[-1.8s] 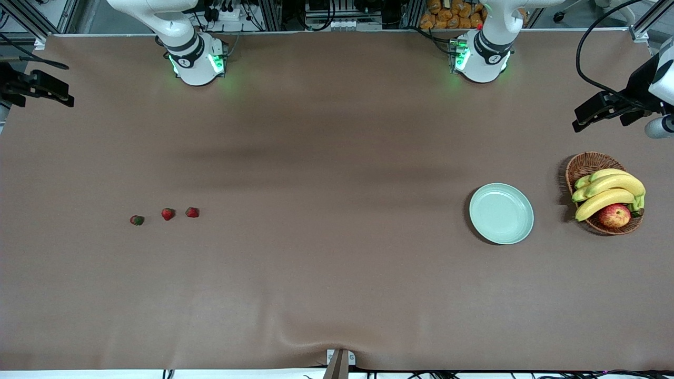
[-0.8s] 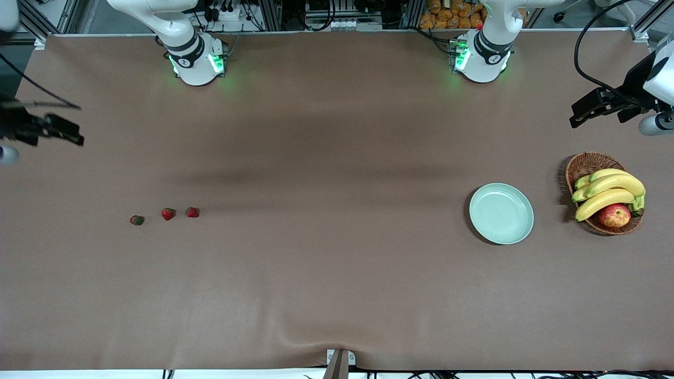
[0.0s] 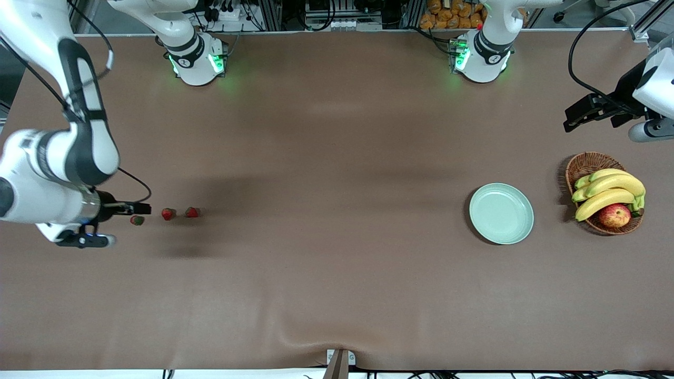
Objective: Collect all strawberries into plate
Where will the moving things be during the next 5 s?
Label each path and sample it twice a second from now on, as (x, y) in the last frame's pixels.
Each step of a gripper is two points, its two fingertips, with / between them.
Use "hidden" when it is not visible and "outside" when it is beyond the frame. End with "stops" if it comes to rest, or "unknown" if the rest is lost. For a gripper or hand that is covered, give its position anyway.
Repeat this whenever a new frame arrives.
red strawberry: (168, 214) (168, 214) hidden hidden hidden (301, 196) hidden hidden hidden (339, 201) hidden
robot's left gripper: (566, 129)/(610, 124) (565, 131)/(608, 126) (557, 131)/(601, 127) (557, 131)/(601, 127) (557, 131)/(601, 128) (551, 134)/(594, 131) (545, 137)/(586, 134) (514, 150)/(553, 150) (443, 163)/(479, 163) (355, 180)/(387, 179) (326, 203)/(351, 193)
robot's right gripper: (119, 210)/(149, 211) (142, 213)/(168, 215) (154, 212)/(174, 214) (166, 212)/(175, 213) (170, 229)/(179, 229) (277, 201)/(285, 200) (321, 186)/(329, 184) (326, 186)/(343, 185) (276, 205)/(301, 204) (202, 224)/(226, 225) (179, 225)/(205, 223)

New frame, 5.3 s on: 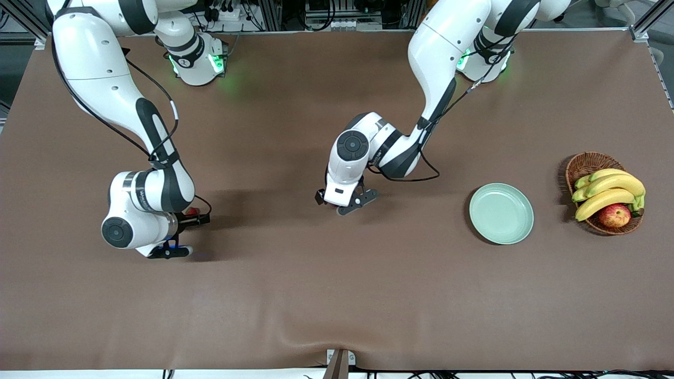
red strawberry: (193, 213) hidden hidden hidden (291, 196) (344, 176) (347, 179) (348, 179) (351, 178) hidden hidden
robot's left gripper: (325, 202)/(348, 190) (331, 204)/(350, 190) (336, 203)/(344, 197) (358, 209)/(366, 202) (442, 202)/(453, 197) (492, 205)/(503, 201) (503, 212)/(513, 208) (473, 214)/(500, 207) (389, 201)/(414, 189) (345, 193)/(368, 179) (340, 191)/(362, 178)
robot's right gripper: (179, 219)/(205, 217) (186, 210)/(201, 209) (187, 218)/(196, 217) (224, 220)/(233, 218) (301, 187)/(309, 185) (340, 173)/(348, 171) (332, 179)/(352, 174) (291, 201)/(314, 199) (210, 210)/(236, 209) (143, 214)/(171, 211) (123, 226)/(150, 222)

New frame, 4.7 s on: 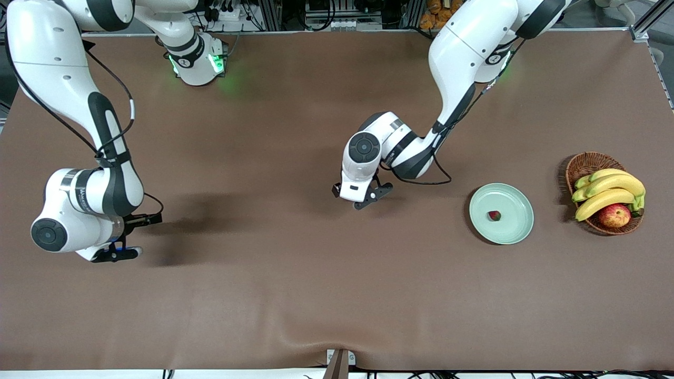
dark strawberry with green top: hidden hidden hidden hidden hidden hidden (276, 205) (323, 194) (334, 194) stops
robot's left gripper: (342, 193)/(365, 179) (339, 190)/(360, 177) (341, 185)/(359, 174) (346, 182)/(353, 177) (373, 193)/(381, 188) (452, 210)/(461, 206) (497, 220)/(506, 217) (509, 220)/(526, 216) (482, 219)/(509, 212) (425, 209)/(451, 198) (355, 195)/(381, 183)
robot's right gripper: (130, 221)/(158, 217) (119, 226)/(146, 221) (123, 223)/(144, 217) (129, 223)/(138, 221) (130, 227)/(139, 224) (173, 234)/(182, 233) (276, 204)/(284, 205) (325, 194)/(333, 195) (327, 193)/(340, 195) (288, 202)/(313, 208) (196, 194)/(225, 201)

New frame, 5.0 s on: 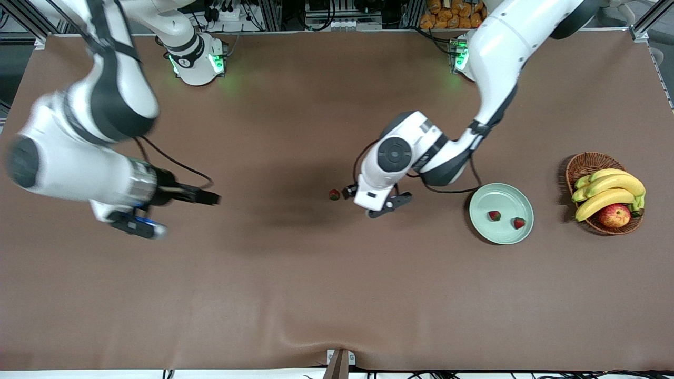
dark strawberry with green top: (334, 195) hidden hidden hidden hidden hidden hidden hidden hidden hidden (513, 213)
robot's left gripper: (351, 195)/(377, 183) (332, 197)/(354, 187) (326, 200)/(342, 192) (326, 197)/(339, 191) (331, 201)/(343, 195) (329, 200)/(341, 195) (330, 204)/(338, 201) (376, 216)/(386, 211) (475, 213)/(486, 211) (503, 211)/(517, 209) (509, 209)/(540, 206)
robot's right gripper: (188, 192)/(217, 199) (114, 147)/(150, 152) (45, 122)/(84, 121) (5, 114)/(51, 110) (5, 114)/(51, 110) (5, 122)/(51, 120) (31, 150)/(73, 149) (32, 145)/(74, 144) (35, 132)/(76, 134) stops

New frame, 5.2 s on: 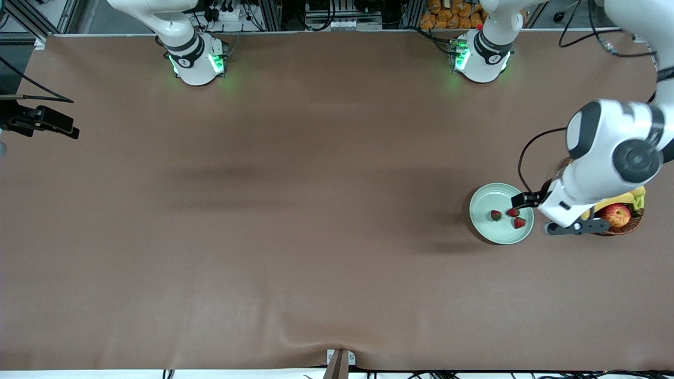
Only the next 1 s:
robot's left gripper: (518, 207)/(552, 204) (540, 174)/(584, 171) (556, 150)/(600, 145)

